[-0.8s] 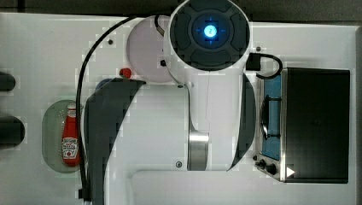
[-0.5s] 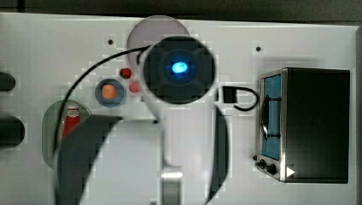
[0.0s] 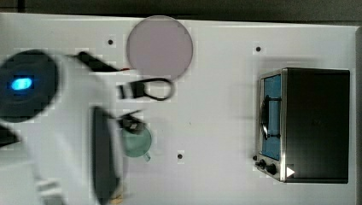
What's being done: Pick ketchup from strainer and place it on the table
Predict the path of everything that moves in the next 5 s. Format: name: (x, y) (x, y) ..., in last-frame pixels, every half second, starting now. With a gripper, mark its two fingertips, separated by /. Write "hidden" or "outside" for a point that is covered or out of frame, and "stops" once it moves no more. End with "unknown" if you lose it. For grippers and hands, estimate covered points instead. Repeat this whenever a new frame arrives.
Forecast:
red ketchup bottle: hidden hidden (72, 136) (72, 136) (72, 136) (70, 134) (69, 138) (65, 128) (88, 86) (165, 93) (206, 102)
gripper: (133, 122)/(100, 104) (65, 140)/(30, 135) (58, 151)/(27, 151) (70, 149)/(42, 147) (81, 150)/(55, 147) (83, 147)/(64, 144) (80, 150)/(62, 149) (71, 144)/(50, 141) (96, 105)/(75, 99) (192, 99)/(173, 91) (210, 119)/(194, 110)

